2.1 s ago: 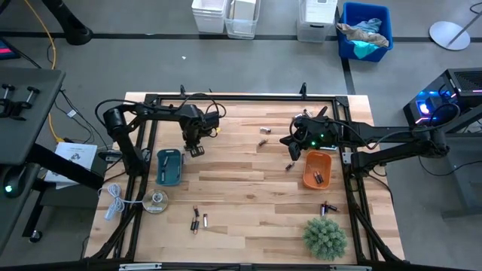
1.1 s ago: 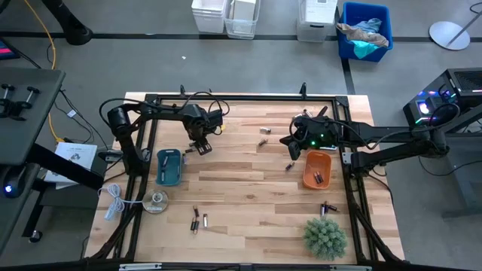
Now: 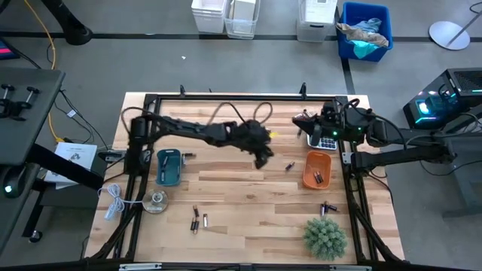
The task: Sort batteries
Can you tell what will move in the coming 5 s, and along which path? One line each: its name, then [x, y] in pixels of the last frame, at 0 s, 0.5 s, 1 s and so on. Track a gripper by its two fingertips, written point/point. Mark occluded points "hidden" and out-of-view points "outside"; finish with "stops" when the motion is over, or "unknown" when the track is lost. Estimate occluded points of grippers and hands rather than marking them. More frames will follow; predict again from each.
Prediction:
silver battery: [206, 221] [206, 221] [206, 221] [206, 221] [206, 221] [206, 221] [206, 221] [207, 221] [210, 221] [213, 221] [218, 222]
robot's left gripper: [273, 154]/[273, 155] [309, 168]/[309, 169] [313, 168]/[315, 175] [271, 136]/[273, 143] [214, 161]/[216, 167] [193, 204]/[188, 211] [199, 202]/[192, 208] [199, 209]/[194, 213] [201, 209]/[200, 210] [243, 162]/[243, 163] [309, 169]/[309, 171]
robot's right gripper: [293, 120]/[293, 120] [295, 114]/[295, 114] [295, 114]/[295, 114] [295, 114]/[295, 114] [295, 114]/[295, 114] [291, 116]/[291, 116] [291, 120]/[291, 120] [292, 121]/[292, 121] [292, 122]/[292, 122] [292, 119]/[292, 119] [296, 108]/[296, 108]

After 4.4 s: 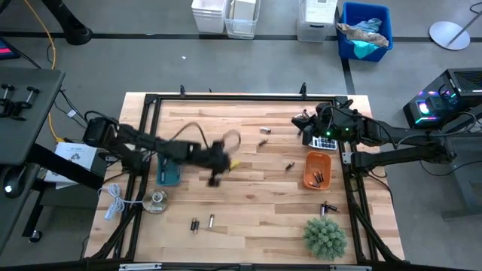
silver battery: [212, 221] [217, 222] [221, 223] [227, 224] [230, 224] [233, 224] hidden hidden hidden hidden hidden
robot's left gripper: [230, 168]/[230, 169] [299, 170]/[299, 171] [310, 165]/[310, 174] [251, 151]/[253, 159] [201, 131]/[205, 137] [202, 135]/[203, 142] [202, 137]/[203, 144] [202, 131]/[201, 138] [175, 115]/[166, 122] [175, 107]/[168, 113] [187, 100]/[183, 105]
robot's right gripper: [292, 120]/[292, 120] [294, 111]/[294, 111] [299, 106]/[300, 105] [278, 142]/[279, 138] [250, 213]/[254, 208] [230, 221]/[238, 219] [235, 224]/[243, 223] [217, 202]/[218, 201] [175, 157]/[176, 157] [169, 161]/[170, 160] [168, 176]/[172, 170]

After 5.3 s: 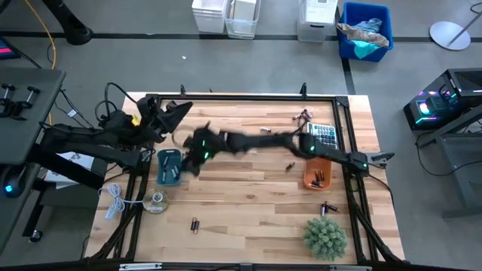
teal tray: [169, 167] [169, 167] [169, 167] [169, 167] [177, 168] [184, 170] hidden [188, 172] stops
silver battery: [174, 173] hidden hidden hidden hidden hidden hidden hidden [191, 179] stops
black and copper battery: hidden hidden hidden hidden hidden [199, 145] [205, 139] [211, 131] [217, 124] [222, 119] [226, 115]
silver battery: hidden hidden hidden hidden hidden [197, 148] [203, 142] [210, 135] [216, 127] [220, 123] [224, 118]
robot's left gripper: [192, 103]/[188, 108] [202, 118]/[203, 124] [161, 154]/[163, 159] [171, 170]/[171, 170] [182, 170]/[182, 170] [197, 177]/[197, 177] [191, 187]/[191, 187] [188, 179]/[188, 179] [205, 155]/[205, 155] [208, 158]/[208, 158] [210, 156]/[210, 156]
robot's right gripper: [179, 167]/[181, 162] [248, 132]/[248, 132] [271, 145]/[271, 145] [272, 150]/[272, 150] [270, 149]/[270, 149] [269, 149]/[269, 149] [268, 147]/[268, 147] [261, 138]/[261, 138] [281, 109]/[284, 107] [302, 107]/[310, 105] [305, 109]/[313, 108]

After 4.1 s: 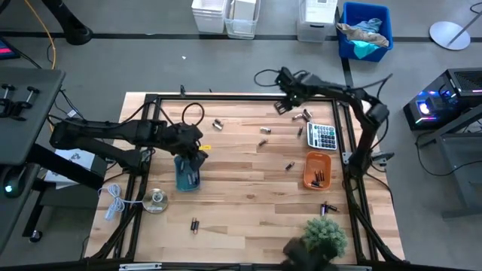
green artificial plant: [325, 239] [328, 237] [332, 235] [336, 233] [342, 228] [340, 222] stops
black and copper battery: [218, 123] [222, 118] [226, 114] [230, 110] stops
silver battery: [217, 126] [221, 122] [224, 118] [228, 114] stops
silver and purple battery: [322, 211] [322, 211] [322, 211] [322, 211] [322, 211] [317, 209] [311, 207] [306, 205] [301, 204] [298, 202] [294, 201]
robot's left gripper: [206, 156]/[206, 156] [209, 157]/[209, 157] [210, 157]/[210, 157] [210, 157]/[210, 157] [211, 158]/[211, 158] [213, 157]/[213, 157] [221, 146]/[221, 146] [209, 111]/[209, 111] [201, 105]/[201, 105] [200, 105]/[200, 105] [194, 100]/[194, 100]
robot's right gripper: [289, 107]/[295, 104] [305, 111]/[313, 109] [305, 110]/[314, 109] [309, 117]/[317, 115] [306, 121]/[311, 120] [307, 121]/[308, 121] [297, 100]/[298, 100] [224, 143]/[225, 143] [184, 172]/[185, 171] [199, 176]/[202, 167] [260, 130]/[265, 122]

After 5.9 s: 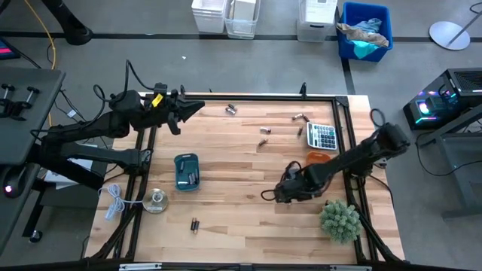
robot's left gripper: [204, 103]/[204, 103] [202, 105]/[202, 105] [188, 95]/[188, 95] [188, 94]/[188, 94] [189, 94]/[189, 94] [194, 97]/[194, 97] [197, 96]/[197, 96] [195, 93]/[195, 93] stops
robot's right gripper: [286, 200]/[296, 199] [287, 200]/[289, 200] [208, 158]/[209, 158] [184, 169]/[187, 167] [223, 147]/[227, 138] [262, 127]/[268, 122] [266, 133]/[268, 130] [210, 148]/[211, 147] [194, 169]/[195, 169] [190, 172]/[192, 169] [207, 122]/[213, 117]

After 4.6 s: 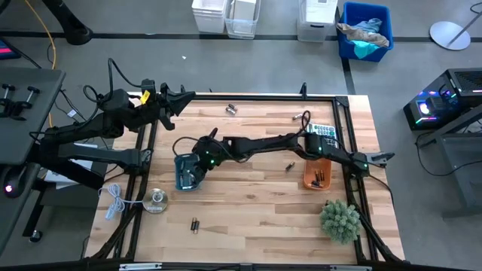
robot's left gripper: [195, 93]/[195, 93] [193, 92]/[193, 92] [192, 90]/[192, 90] [191, 89]/[191, 89] [192, 93]/[192, 93] [194, 98]/[194, 98] [194, 108]/[194, 108] [204, 115]/[204, 115] [230, 124]/[230, 124] [226, 111]/[226, 116] [224, 109]/[224, 115]
robot's right gripper: [189, 171]/[193, 167] [215, 110]/[221, 107] [230, 107]/[237, 106] [220, 97]/[225, 99] [227, 103]/[227, 103] [225, 106]/[225, 106] [229, 106]/[229, 106] [234, 94]/[234, 94] [283, 52]/[283, 52] [306, 54]/[306, 54] [296, 64]/[296, 64]

